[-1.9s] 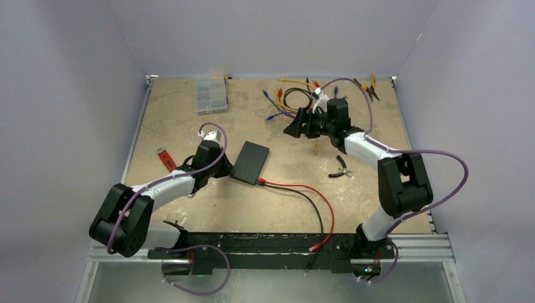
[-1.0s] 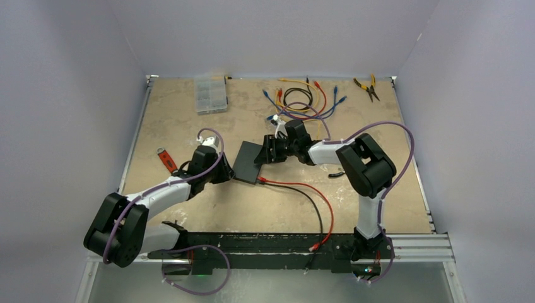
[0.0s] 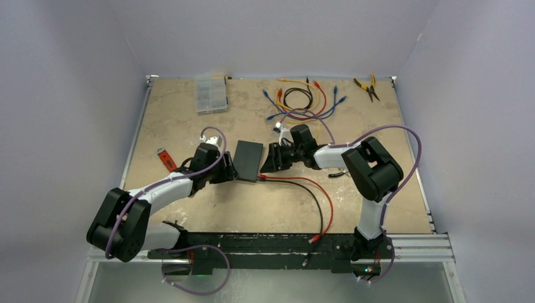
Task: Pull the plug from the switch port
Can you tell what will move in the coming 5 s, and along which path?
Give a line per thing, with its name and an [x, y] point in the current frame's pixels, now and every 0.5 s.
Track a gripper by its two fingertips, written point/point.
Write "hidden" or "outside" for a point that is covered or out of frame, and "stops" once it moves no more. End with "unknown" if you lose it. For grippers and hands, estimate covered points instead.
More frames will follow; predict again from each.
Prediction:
red ethernet cable: [320, 187] [320, 187] [320, 187] [320, 187] [320, 187] [320, 187] [322, 187] [325, 188] [329, 188] [334, 188] [334, 188]
robot's left gripper: [226, 176]/[237, 174] [232, 172]/[238, 171] [233, 170]/[237, 169] stops
robot's right gripper: [260, 171]/[267, 170] [261, 177]/[265, 176] [258, 176]/[261, 176] [257, 174]/[259, 174] [257, 174]/[259, 174] [259, 174]/[259, 174] [260, 174]/[260, 174] [264, 175]/[264, 175] [270, 173]/[270, 173] [278, 157]/[281, 157] [286, 156]/[298, 154]

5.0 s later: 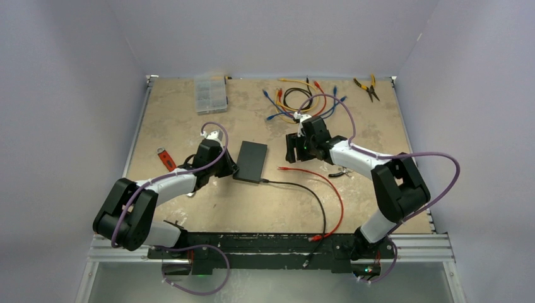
red ethernet cable: [334, 188] [334, 189] [333, 195] [321, 199] [316, 190] [317, 170] [324, 157] [324, 145] [305, 138] [295, 120] [299, 103]
robot's right gripper: [287, 158]/[301, 155] [288, 167]/[302, 163] [293, 171]/[300, 168] [297, 161]/[297, 161] [304, 140]/[304, 140] [318, 113]/[319, 113] [336, 102]/[336, 102] [332, 98]/[332, 98] [303, 88]/[303, 88] [296, 75]/[296, 75] [310, 59]/[310, 59]

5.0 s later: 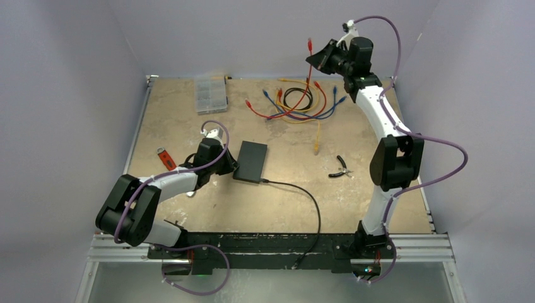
red ethernet cable: [298, 103] [312, 97] [309, 115] [302, 130] stops
robot's right gripper: [308, 59]/[308, 59] [327, 60]/[327, 60] [324, 77]/[325, 78] [324, 76]/[331, 84] [318, 75]/[329, 81] [275, 112]/[289, 111] [272, 159]/[286, 156] [273, 175]/[284, 172] [270, 177]/[278, 175] [265, 178]/[270, 177] [259, 181]/[263, 180]

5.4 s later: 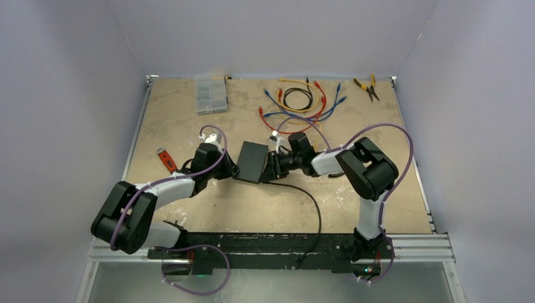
black ethernet cable: [318, 206] [315, 213] [314, 214] [316, 217] [324, 209] [334, 198] [336, 196] [311, 198] [290, 197] [288, 189] [297, 168]
robot's right gripper: [259, 181]/[262, 180] [259, 184]/[259, 184] [260, 185]/[260, 185] [265, 184]/[265, 184] [279, 172]/[279, 172] [294, 157]/[304, 156] [301, 164]/[314, 162] [308, 163]/[308, 163] [302, 154]/[302, 154] [298, 142]/[298, 142] [312, 119]/[312, 119]

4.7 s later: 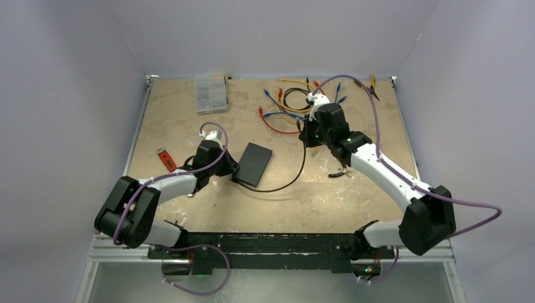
black ethernet cable: [288, 184] [303, 158] [305, 137] [299, 113] [300, 113] [298, 126] [294, 130] stops
robot's left gripper: [236, 167]/[238, 166] [236, 167]/[238, 166] [237, 166]/[238, 166] [237, 166]/[238, 165] [237, 165]/[238, 165] [237, 165]/[238, 165] [233, 168]/[240, 166] [227, 162]/[245, 158] [215, 147]/[234, 144] [180, 152]/[202, 142] [163, 160]/[187, 150]
robot's right gripper: [301, 136]/[301, 136] [320, 111]/[320, 111] [316, 96]/[316, 96] [313, 74]/[313, 74] [320, 79]/[320, 79] [321, 97]/[325, 99] [321, 94]/[334, 101] [327, 100]/[345, 107] [339, 113]/[359, 120] [354, 132]/[376, 140] [358, 135]/[380, 144]

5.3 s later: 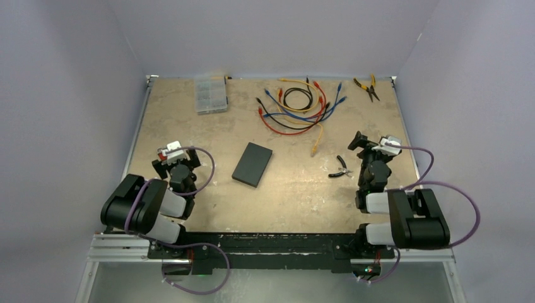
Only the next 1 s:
robot's left gripper: [163, 157]/[187, 148] [174, 141]/[198, 137] [175, 143]/[199, 139]
robot's right gripper: [359, 131]/[382, 139] [350, 131]/[373, 135] [347, 125]/[370, 127]

